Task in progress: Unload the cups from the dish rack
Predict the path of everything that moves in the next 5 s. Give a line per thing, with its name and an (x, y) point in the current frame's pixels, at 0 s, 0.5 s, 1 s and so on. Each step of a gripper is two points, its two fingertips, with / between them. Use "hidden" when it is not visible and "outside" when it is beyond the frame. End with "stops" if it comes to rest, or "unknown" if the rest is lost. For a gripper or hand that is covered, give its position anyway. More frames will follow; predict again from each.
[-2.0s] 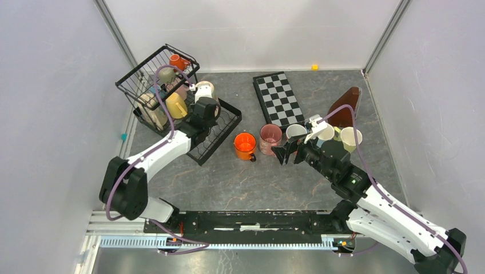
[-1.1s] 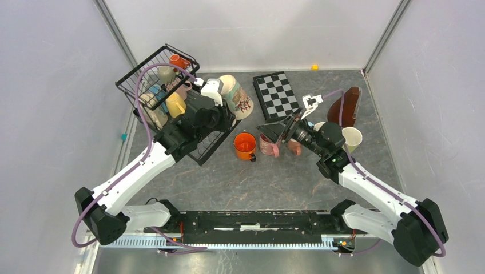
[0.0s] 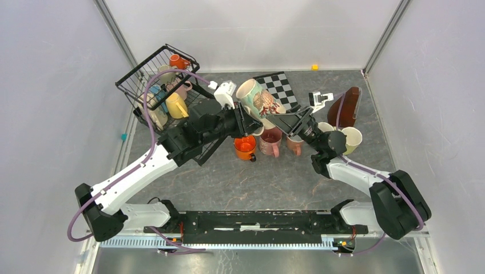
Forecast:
tall floral mug: (261, 104) (265, 105) (268, 107) (271, 110) (283, 116) (319, 131) (339, 155) (338, 161) stops
robot's left gripper: (259, 124)/(262, 124) (264, 125)/(267, 125) (267, 128)/(271, 127) (252, 130)/(265, 130) (239, 134)/(254, 137) (242, 133)/(257, 138) (245, 135)/(260, 140) (245, 135)/(261, 140) (247, 136)/(262, 141) (247, 138)/(262, 142) (243, 139)/(260, 143)
robot's right gripper: (267, 115)/(264, 113) (269, 113)/(267, 112) (271, 113)/(271, 112) (270, 113)/(270, 113) (279, 115)/(281, 115) (316, 130)/(319, 130) (326, 156)/(329, 156) (328, 161)/(331, 161) (326, 160)/(328, 160) (323, 159)/(330, 159) (322, 148)/(341, 148)

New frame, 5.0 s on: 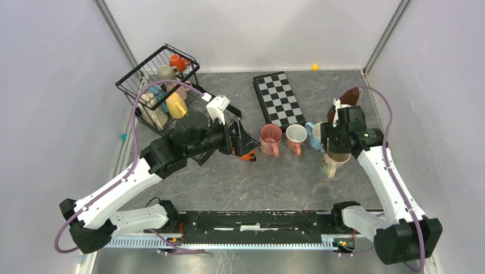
robot's left gripper: (243, 139)/(260, 143) (238, 137)/(256, 140) (209, 132)/(231, 128) (191, 126)/(210, 118) (185, 118)/(202, 110) (184, 116)/(199, 110) (183, 116)/(195, 111) (181, 116)/(192, 112) (178, 114)/(188, 113) (181, 112)/(186, 111) (181, 115)/(184, 115)
robot's right gripper: (322, 149)/(340, 149) (317, 137)/(340, 137) (302, 131)/(322, 129) (289, 133)/(307, 128) (288, 133)/(306, 128) (288, 136)/(306, 130) (288, 139)/(306, 133) (286, 141)/(303, 135) (286, 143)/(303, 136) (286, 148)/(302, 140) (286, 149)/(302, 141)

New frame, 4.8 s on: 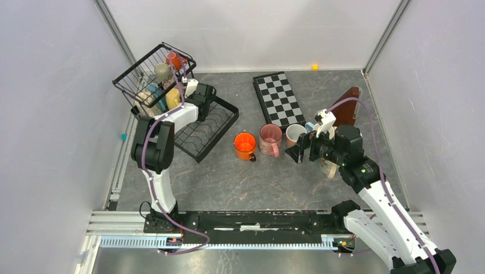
yellow mug: (174, 100) (180, 103) (185, 109) hidden hidden hidden (187, 109) hidden hidden hidden (212, 106)
robot's left gripper: (181, 114)/(184, 114) (185, 120)/(187, 119) (189, 129)/(191, 129) (184, 126)/(194, 121) (183, 121)/(193, 117) (192, 124)/(196, 122) (191, 127)/(197, 124) (190, 122)/(195, 120) (193, 119)/(195, 118) (201, 118)/(203, 118) (211, 119)/(213, 118)

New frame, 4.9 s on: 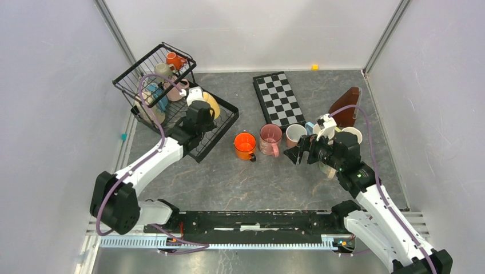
yellow mug: (210, 106) (227, 107) (248, 109) (270, 113) (281, 116) (288, 115) (296, 113) (307, 116) (319, 124) (316, 136) (314, 152)
robot's left gripper: (208, 118)/(210, 118) (225, 117)/(227, 117) (249, 123)/(250, 122) (270, 128)/(271, 128) (279, 133)/(280, 132) (280, 138)/(284, 137) (267, 142)/(277, 142) (254, 149)/(268, 151) (246, 148)/(261, 152) (234, 148)/(252, 150) (234, 149)/(252, 150)
robot's right gripper: (284, 151)/(300, 145) (277, 136)/(290, 132) (276, 124)/(284, 120) (278, 121)/(283, 116) (281, 117)/(283, 115) (282, 119)/(282, 119) (286, 116)/(287, 116) (306, 111)/(308, 111) (309, 121)/(310, 120) (307, 131)/(308, 131) (307, 151)/(308, 151)

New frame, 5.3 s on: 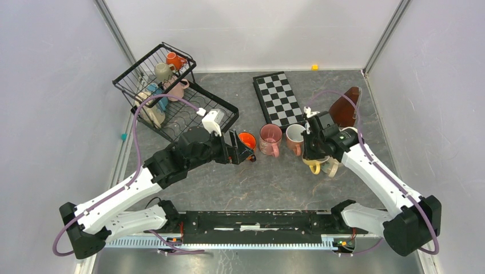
robot's left gripper: (235, 148)/(252, 150) (235, 148)/(252, 150) (234, 148)/(252, 150) (232, 148)/(250, 150) (220, 139)/(241, 138) (198, 132)/(220, 126) (181, 130)/(201, 122) (175, 123)/(194, 115) (168, 121)/(186, 114) (164, 126)/(182, 119) (161, 125)/(179, 119)
robot's right gripper: (306, 156)/(307, 156) (303, 160)/(304, 160) (300, 160)/(307, 159) (296, 156)/(311, 153) (292, 146)/(313, 142) (285, 134)/(305, 128) (289, 134)/(309, 127) (289, 135)/(308, 127) (287, 136)/(305, 126) (285, 137)/(302, 127) (284, 139)/(301, 129)

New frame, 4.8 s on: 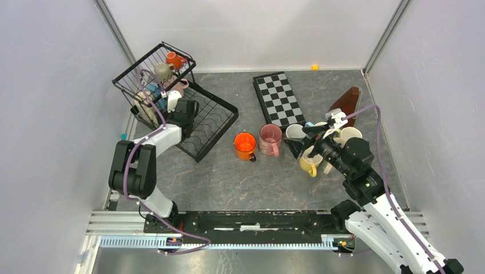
black wire dish rack: (175, 102) (175, 102) (174, 101) (174, 101) (178, 103) (190, 109) (197, 114) stops
orange mug with black handle: (245, 146) (245, 146) (245, 146) (245, 146) (245, 146) (248, 149) (252, 153) stops
small red-orange cup: (175, 61) (174, 60) (174, 60) (174, 60) (178, 62) (190, 67) (199, 70) stops
grey-green cup: (164, 72) (163, 71) (162, 71) (162, 71) (166, 73) (178, 78) (186, 82) stops
pale pink mug: (176, 89) (175, 89) (174, 89) (174, 89) (178, 90) (189, 95) (196, 98) stops
teal blue mug: (157, 96) (156, 96) (156, 95) (156, 95) (160, 97) (171, 102) (177, 105) stops
tall cream mug: (150, 109) (150, 109) (149, 108) (149, 108) (153, 110) (163, 115) (169, 118) stops
robot's left gripper: (162, 126)/(180, 120) (161, 123)/(179, 118) (175, 126)/(194, 123) (193, 127)/(212, 127) (202, 126)/(221, 124) (223, 133)/(242, 131) (224, 136)/(244, 135) (194, 134)/(214, 134) (180, 135)/(200, 134) (178, 132)/(196, 132) (175, 130)/(192, 132)
robot's right gripper: (284, 138)/(301, 128) (283, 142)/(300, 132) (284, 143)/(300, 134) (284, 144)/(300, 135) (284, 146)/(300, 137) (284, 146)/(300, 137) (283, 147)/(299, 139) (279, 147)/(294, 138) (278, 148)/(293, 138) (278, 149)/(292, 140) (278, 152)/(292, 143)

